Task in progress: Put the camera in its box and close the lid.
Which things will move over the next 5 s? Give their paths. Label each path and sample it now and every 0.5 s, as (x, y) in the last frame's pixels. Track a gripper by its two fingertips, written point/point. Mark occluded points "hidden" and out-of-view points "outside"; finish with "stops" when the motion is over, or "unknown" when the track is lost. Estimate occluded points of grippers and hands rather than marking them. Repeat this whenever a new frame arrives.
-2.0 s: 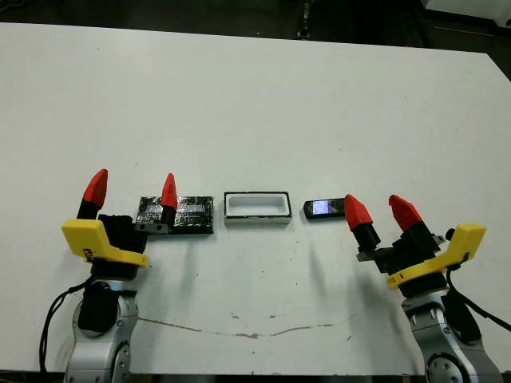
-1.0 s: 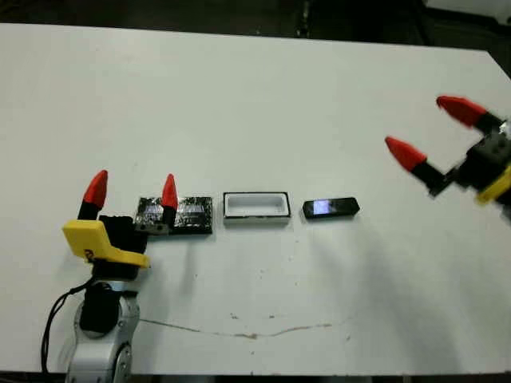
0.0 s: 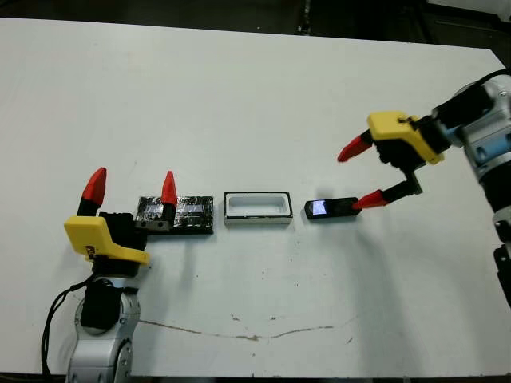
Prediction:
small black camera: (332, 208) (332, 208) (331, 209) (331, 210) (337, 208) (328, 171) (311, 155) (287, 171) (271, 184) (259, 193) (254, 195)
left gripper: (104, 168)/(170, 171) (104, 168)/(170, 171) (105, 168)/(171, 172) (106, 168)/(172, 172) (109, 170)/(173, 174) (111, 172)/(175, 176) (114, 174)/(178, 177) (118, 172)/(181, 174) (119, 173)/(182, 174) (119, 176)/(181, 177) (117, 177)/(179, 178)
right gripper: (352, 207)/(338, 160) (347, 215)/(329, 172) (341, 223)/(328, 187) (336, 230)/(328, 202) (339, 218)/(335, 199) (329, 182)/(327, 161) (313, 168)/(311, 146) (291, 182)/(287, 160) (279, 194)/(273, 172) (267, 200)/(260, 180) (262, 203)/(255, 182)

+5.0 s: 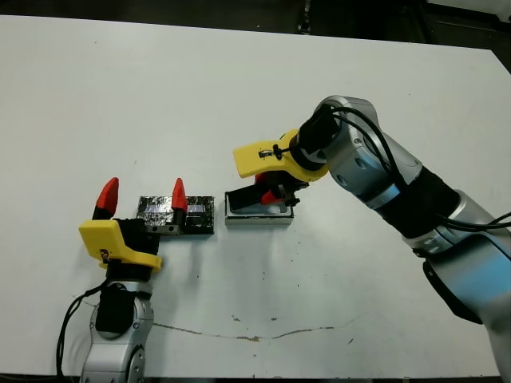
small black camera: (254, 195) (255, 195) (259, 198) (255, 199) (252, 200) (255, 204) stops
left gripper: (117, 177)/(179, 178) (115, 179)/(178, 179) (112, 179)/(175, 179) (113, 180)/(175, 180) (110, 184)/(172, 183) (110, 186)/(172, 184) (110, 186)/(172, 184) (109, 185)/(172, 184) (106, 177)/(171, 180) (106, 146)/(174, 170) (126, 128)/(167, 177)
right gripper: (262, 203)/(255, 182) (264, 202)/(257, 181) (269, 205)/(262, 185) (266, 203)/(259, 185) (259, 207)/(253, 189) (259, 215)/(250, 188) (260, 223)/(246, 175) (282, 164)/(287, 100) (310, 160)/(337, 112) (344, 206)/(366, 195) (368, 202)/(376, 200)

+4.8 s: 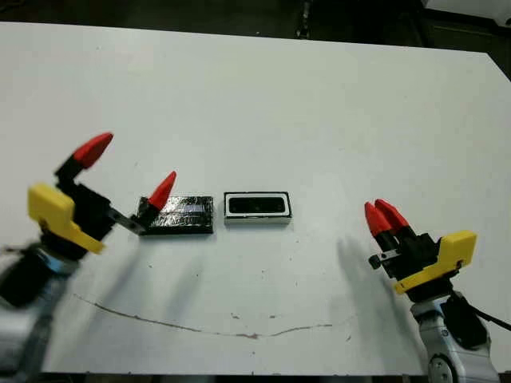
black box lid: (175, 215) (175, 215) (175, 215) (175, 215) (175, 215) (174, 212) (171, 199) (167, 186) (186, 186) (220, 195) (237, 199)
left gripper: (112, 133)/(175, 172) (148, 120)/(156, 184) (180, 151)/(172, 207) (184, 170)/(175, 223) (181, 180)/(174, 229) (177, 187)/(173, 231) (167, 178)/(169, 217) (157, 170)/(166, 203) (174, 173)/(184, 203) (209, 182)/(216, 212) (227, 186)/(233, 217)
right gripper: (366, 203)/(377, 199) (371, 202)/(375, 200) (374, 201)/(378, 199) (373, 201)/(377, 199) (372, 202)/(376, 201) (371, 204)/(375, 202) (368, 205)/(372, 203) (366, 207)/(370, 205) (364, 208)/(368, 206) stops

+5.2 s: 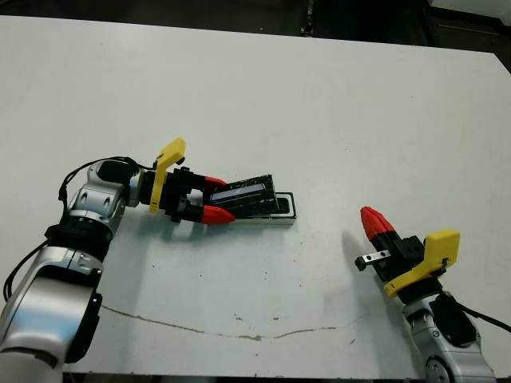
black box lid: (240, 199) (254, 200) (262, 202) (269, 203) (270, 207) (264, 206) (259, 206) stops
left gripper: (229, 187)/(236, 218) (242, 187)/(249, 219) (254, 188)/(260, 222) (267, 189)/(275, 224) (269, 191)/(274, 228) (246, 186)/(252, 227) (223, 182)/(231, 226) (179, 164)/(196, 205) (185, 125)/(214, 153) (235, 124)/(259, 138) (271, 162)/(275, 165)

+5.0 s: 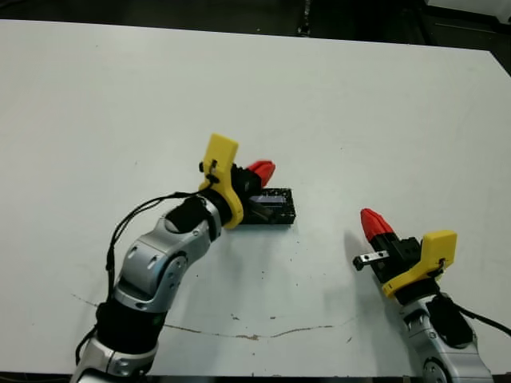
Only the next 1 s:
left gripper: (271, 162)/(275, 165) (272, 191)/(275, 193) (266, 195)/(269, 197)

